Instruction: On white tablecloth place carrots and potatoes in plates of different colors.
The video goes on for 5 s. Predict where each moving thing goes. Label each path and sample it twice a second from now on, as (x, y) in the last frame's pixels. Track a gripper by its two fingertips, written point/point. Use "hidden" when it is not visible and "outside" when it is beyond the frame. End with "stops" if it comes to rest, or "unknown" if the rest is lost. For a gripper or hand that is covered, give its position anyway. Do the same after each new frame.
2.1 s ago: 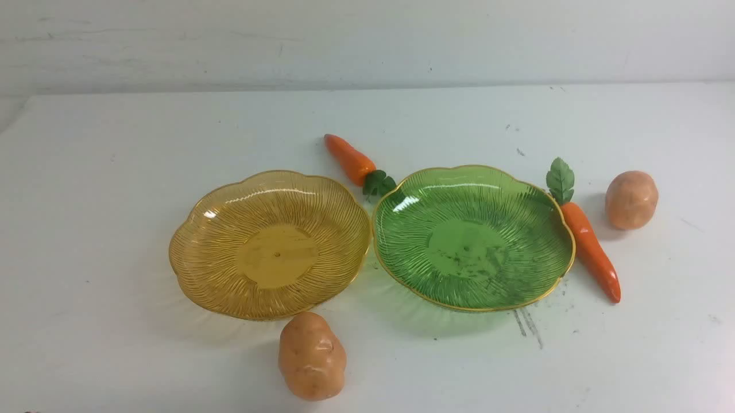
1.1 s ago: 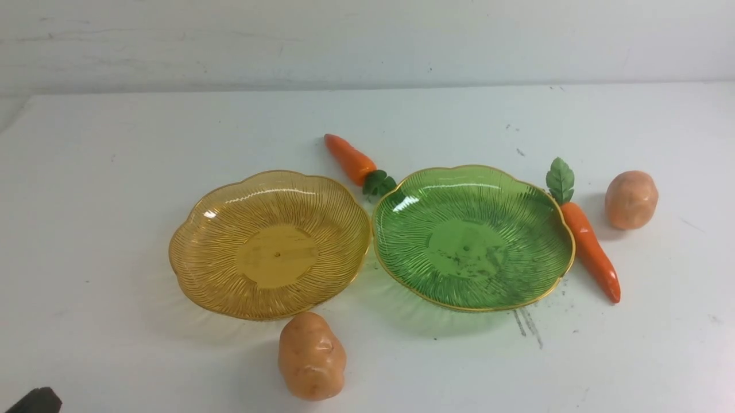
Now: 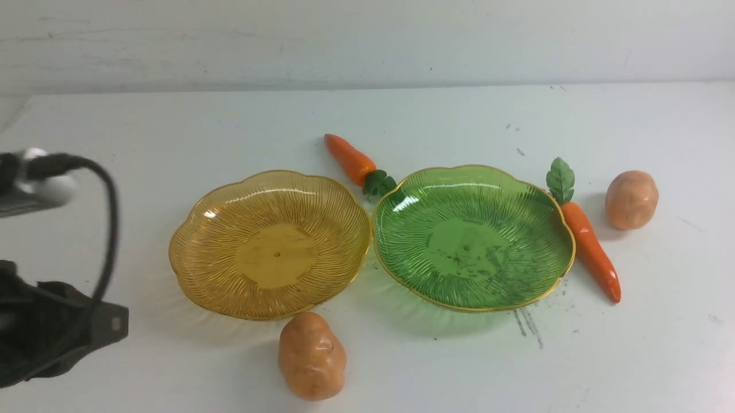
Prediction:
large oblong potato: (311, 356) (311, 356) (311, 356) (310, 356) (301, 344) (276, 280) (262, 226) (267, 212) (271, 206) stops
left gripper: (71, 291)/(125, 324) (195, 360)/(235, 345) (255, 326)/(336, 327) (266, 345)/(340, 357) (271, 341)/(332, 351) (245, 280)/(305, 285) (231, 217)/(292, 218) (273, 168)/(319, 164) (309, 146)/(348, 137) (316, 160)/(367, 144) (319, 171)/(366, 156)

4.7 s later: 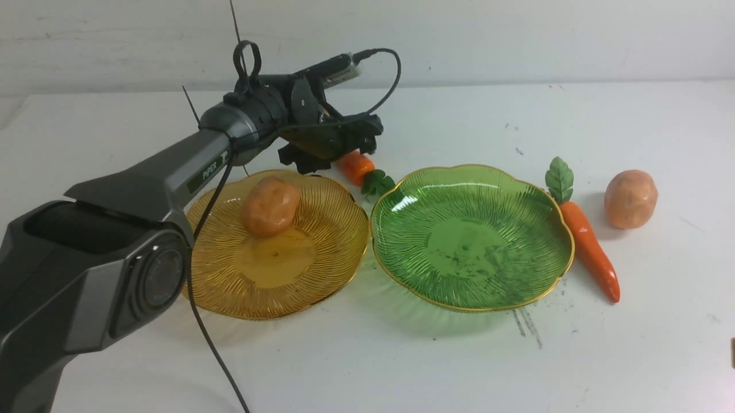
short carrot with leaves: (357, 164) (353, 169) (350, 161) (373, 63) (465, 200) (454, 242) stops
long carrot with leaves: (583, 233) (583, 233) (583, 233) (583, 233) (583, 233) (583, 233) (583, 233) (583, 233) (584, 232) (588, 228) (544, 229)
left gripper: (312, 172)/(370, 154) (324, 171)/(364, 158) (333, 161)/(365, 155) (354, 55)/(392, 48) (458, 181)/(491, 196) (444, 204)/(500, 217) (352, 191)/(408, 194) (241, 225)/(285, 239) (124, 306)/(141, 353) (65, 324)/(72, 375) (63, 319)/(71, 371)
right gripper: outside outside outside outside outside outside outside (633, 220)/(648, 250) (600, 240)/(610, 268) (587, 256)/(609, 280) (548, 254)/(581, 268)

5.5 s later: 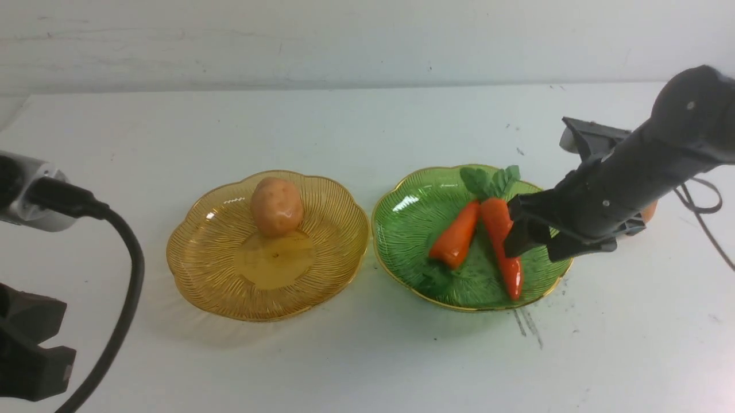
tan oval potato: (632, 200) (632, 200) (632, 200) (634, 187) (381, 210) (290, 251) (244, 260) (238, 260) stops
left gripper: (61, 315)/(70, 367) (61, 314)/(70, 365) (45, 327)/(57, 376) (40, 333)/(54, 382) (42, 322)/(57, 371) (41, 326)/(56, 374) (46, 334)/(59, 376) (54, 324)/(65, 366) (51, 328)/(33, 404) (44, 341)/(41, 391) (38, 355)/(48, 379)
right gripper: (509, 251)/(554, 257) (632, 154)/(701, 156) (611, 185)/(670, 194) (605, 189)/(661, 197) (353, 213)/(409, 210) (295, 212)/(346, 205) outside outside outside outside outside

